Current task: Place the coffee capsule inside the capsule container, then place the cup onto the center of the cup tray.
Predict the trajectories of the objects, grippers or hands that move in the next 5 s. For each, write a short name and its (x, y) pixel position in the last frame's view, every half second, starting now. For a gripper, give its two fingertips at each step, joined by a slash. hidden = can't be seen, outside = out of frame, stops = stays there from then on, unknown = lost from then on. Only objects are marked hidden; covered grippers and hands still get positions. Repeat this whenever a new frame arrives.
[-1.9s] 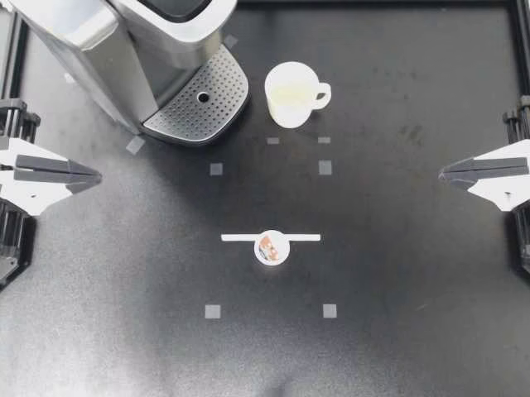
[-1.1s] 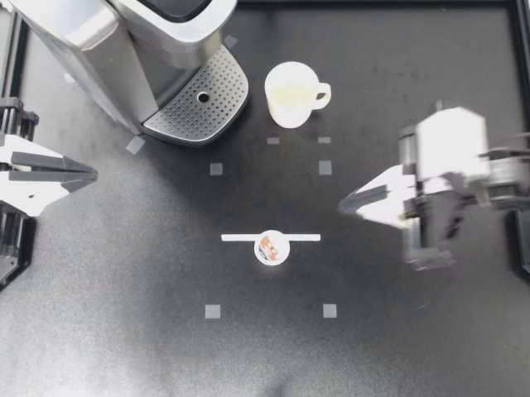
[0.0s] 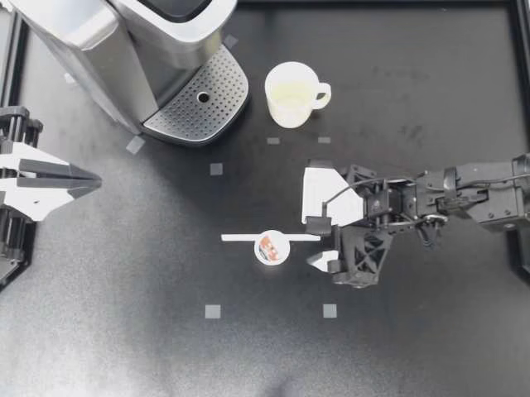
white coffee capsule with red label: (272, 248) (272, 248) (272, 248) (272, 248) (273, 245) (278, 234) (288, 233) (297, 232) stops
silver and black coffee machine lid: (174, 13) (174, 13) (174, 13) (174, 13) (174, 13) (174, 13) (174, 13) (174, 13) (171, 10) (168, 7) (166, 3)
robot's left gripper: (96, 182)/(96, 189) (96, 181)/(95, 188) (97, 182)/(96, 189) (97, 182)/(96, 189) (98, 183)/(97, 190) (182, 151)/(182, 157) (199, 92)/(201, 99) (212, 69)/(214, 75) (212, 58)/(213, 63) (204, 44)/(206, 49) (178, 6)/(181, 10)
robot's right gripper: (313, 270)/(316, 211) (296, 280)/(297, 221) (284, 282)/(284, 223) (273, 281)/(273, 223) (272, 270)/(272, 232) (285, 250)/(287, 208) (295, 249)/(298, 209) stops

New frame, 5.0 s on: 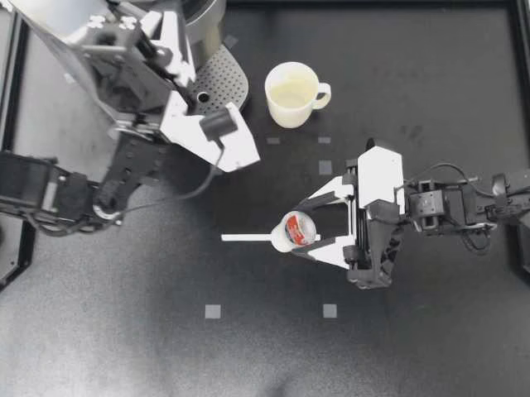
white coffee capsule with red label: (293, 232) (290, 231) (284, 232) (275, 217) (261, 159) (245, 54) (226, 14) (215, 16) (210, 18) (205, 18) (204, 18)
robot's left gripper: (178, 6)/(181, 10) outside outside outside outside outside outside outside outside outside outside
robot's right gripper: (298, 250)/(300, 210) (296, 249)/(299, 209) (286, 250)/(289, 210) (286, 251)/(288, 211) (278, 153)/(286, 102) (262, 32)/outside (231, 34)/outside (219, 36)/outside (211, 38)/outside (199, 43)/outside (211, 46)/outside

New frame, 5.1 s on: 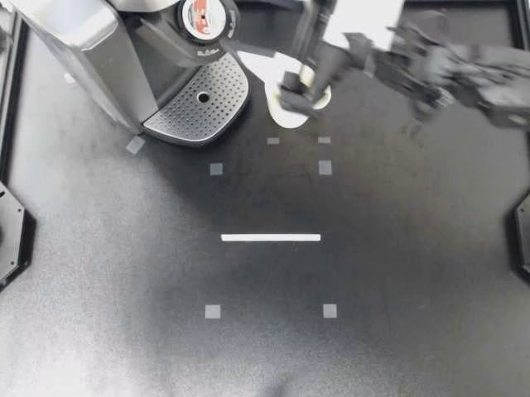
white coffee capsule with red label: (204, 18) (204, 18) (201, 17) (191, 11) hidden hidden hidden hidden hidden hidden hidden
silver and black coffee machine lid: hidden hidden hidden (158, 3) (167, 5) (173, 11) stops
robot's left gripper: outside outside outside outside outside (204, 15)/(207, 20) outside outside outside outside outside
robot's right gripper: (223, 48)/outside (284, 78)/(301, 24) (302, 77)/(319, 23) (310, 75)/(327, 21) (317, 82)/(334, 27) (332, 89)/(348, 35) (330, 99)/(344, 47) (356, 59)/(373, 11) (361, 74)/(366, 28) (344, 89)/(347, 52) (335, 94)/(339, 59)

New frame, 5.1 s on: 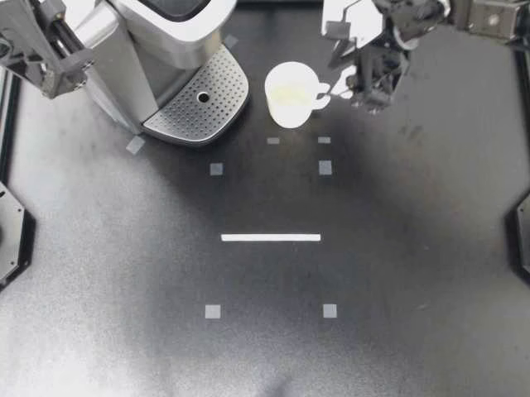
cream mug: (293, 94) (293, 94) (292, 93) (268, 89) (243, 84) (219, 79) (212, 83) (208, 81) (203, 80) stops
robot's right gripper: (332, 98)/(335, 64) (324, 109)/(327, 75) (321, 100)/(322, 89) (318, 94)/(319, 87) (284, 94)/(285, 86) (248, 85)/(249, 77) (242, 88)/(242, 80) (237, 89)/(239, 75) (235, 97)/(240, 59) (286, 104)/(292, 68) (293, 131)/(297, 102)

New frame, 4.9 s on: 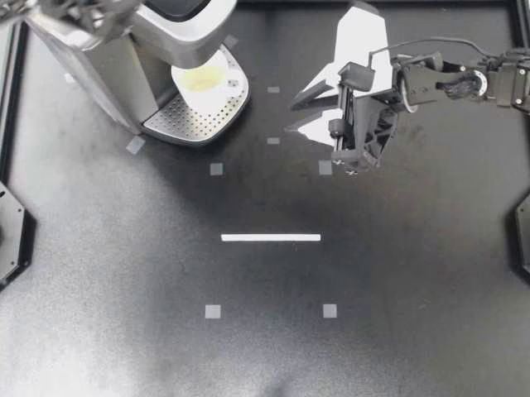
robot's left gripper: outside outside outside outside outside outside outside outside outside outside outside/(186, 7)
robot's right gripper: (291, 131)/(296, 102) (301, 133)/(306, 105) (307, 131)/(313, 102) (306, 133)/(311, 104) (301, 134)/(307, 104) (301, 132)/(307, 102) (302, 134)/(308, 104) (303, 136)/(308, 106) (303, 136)/(309, 106) (302, 138)/(308, 109) (310, 152)/(317, 122)

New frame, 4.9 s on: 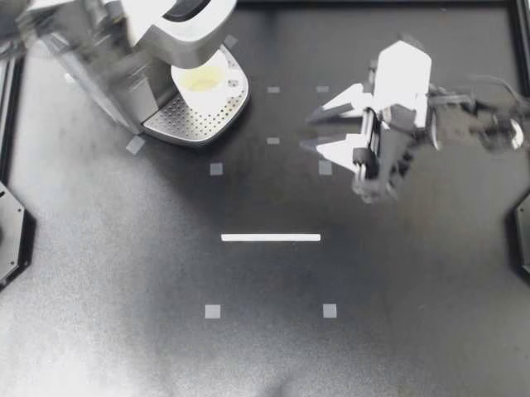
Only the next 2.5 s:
robot's left gripper: outside (195, 78)/(196, 85) (200, 120)/(200, 127) (199, 125)/(199, 132) (204, 129)/(204, 136) (201, 142)/(200, 149)
robot's right gripper: (309, 148)/(315, 117) (310, 155)/(318, 123) (308, 169)/(316, 135) (312, 163)/(320, 128) (315, 161)/(323, 125) (313, 153)/(323, 117)

